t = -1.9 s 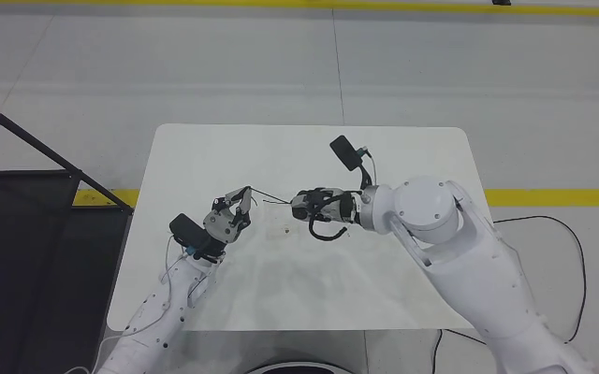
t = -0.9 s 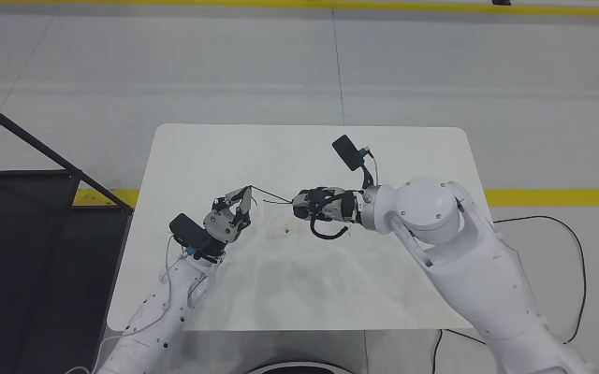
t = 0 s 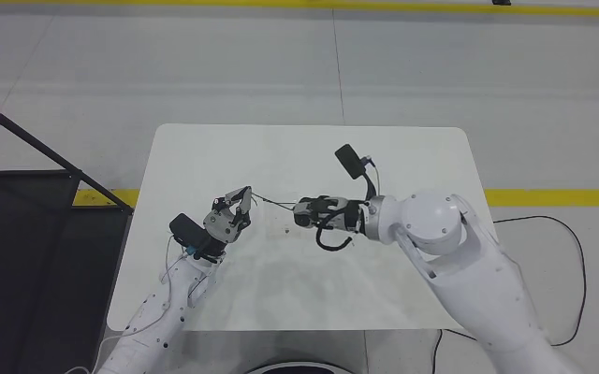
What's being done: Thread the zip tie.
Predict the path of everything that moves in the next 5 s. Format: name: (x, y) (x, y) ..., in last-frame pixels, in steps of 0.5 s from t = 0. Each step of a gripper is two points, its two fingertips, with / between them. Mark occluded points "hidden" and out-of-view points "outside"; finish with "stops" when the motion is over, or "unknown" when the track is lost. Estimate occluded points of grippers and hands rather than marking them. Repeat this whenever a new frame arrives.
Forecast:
robot's right gripper: (294, 208)/(294, 208) (290, 207)/(290, 208) (291, 205)/(291, 205) (290, 204)/(290, 204) (291, 204)/(291, 204) (291, 205)/(292, 205) (290, 204)/(291, 205) (289, 203)/(289, 204) (286, 203)/(286, 203) (282, 201)/(283, 201) (285, 194)/(285, 195)

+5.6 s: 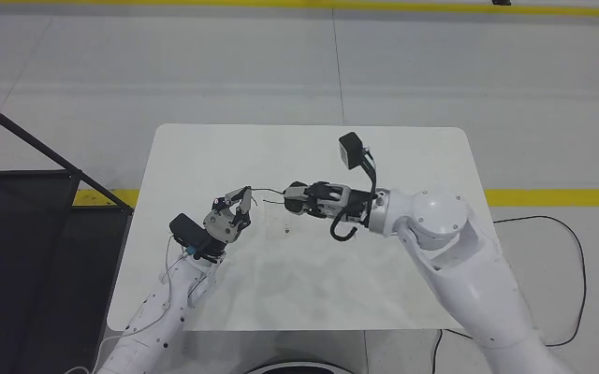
black zip tie: (269, 189) (265, 177) (283, 194) (283, 198) (281, 200) (279, 201) (276, 202) (273, 199) stops
robot's right gripper: (284, 192)/(284, 192) (285, 184)/(285, 185) (303, 199)/(303, 199) (301, 207)/(302, 207) (300, 204)/(300, 205) (300, 204)/(300, 204) (294, 208)/(295, 208) (290, 204)/(290, 204) stops

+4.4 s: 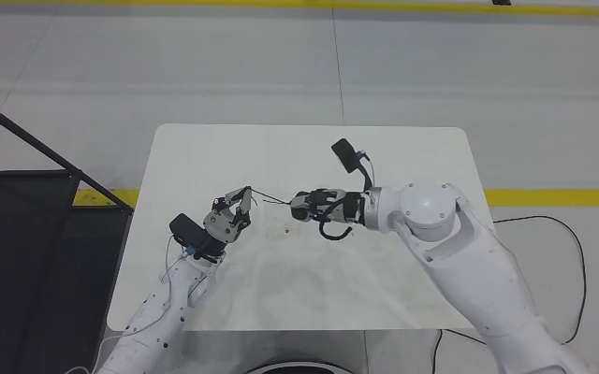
robot's right gripper: (291, 202)/(291, 203) (291, 204)/(291, 204) (290, 203)/(291, 203) (289, 200)/(289, 201) (290, 200)/(290, 201) (292, 202)/(292, 202) (299, 202)/(300, 203) (304, 210)/(304, 210) (293, 206)/(293, 207) (292, 204)/(293, 204) (290, 202)/(291, 203)

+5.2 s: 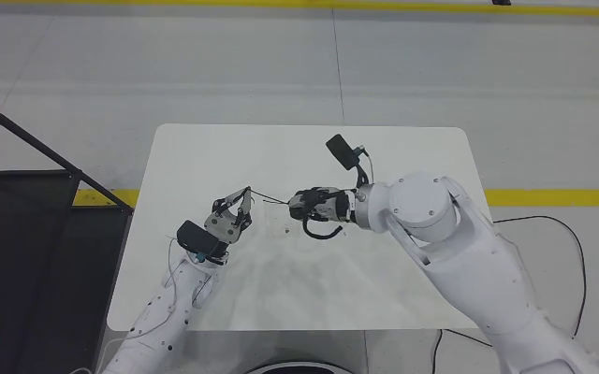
black zip tie: (270, 198) (269, 197) (269, 195) (269, 193) (273, 196) (285, 207) (288, 212) (281, 220) (283, 225) (283, 226) (277, 223)
black zip tie: (252, 196) (252, 196) (252, 196) (252, 196) (252, 200) (253, 208) (252, 211) (251, 208) stops
robot's left gripper: (249, 186)/(249, 186) (249, 186)/(249, 186) (249, 186)/(249, 186) (249, 186)/(249, 186) (247, 185)/(248, 186) (250, 197)/(250, 197) (252, 202)/(252, 202) (248, 198)/(249, 199) stops
robot's right gripper: (289, 202)/(290, 202) (287, 200)/(287, 200) (286, 197)/(286, 198) (284, 198)/(285, 198) (289, 197)/(290, 197) (307, 214)/(307, 215) (310, 216)/(310, 217) (304, 228)/(304, 228) (308, 229)/(308, 229) (309, 230)/(309, 230) (289, 226)/(289, 226)

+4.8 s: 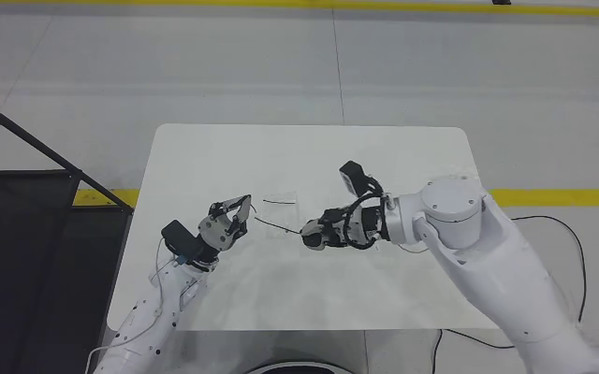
black zip tie: (279, 226) (273, 219) (274, 220) (272, 214) (271, 211) (271, 210) (270, 208) (271, 206) (278, 216) (273, 215) (274, 214)
robot's right gripper: (301, 231)/(302, 232) (293, 225)/(293, 225) (295, 226)/(295, 226) (292, 220)/(293, 220) (291, 217)/(291, 217) (292, 214)/(292, 214) (289, 210)/(289, 211) (290, 208)/(290, 208) (298, 221)/(298, 222) (293, 221)/(293, 221) (291, 215)/(291, 215)

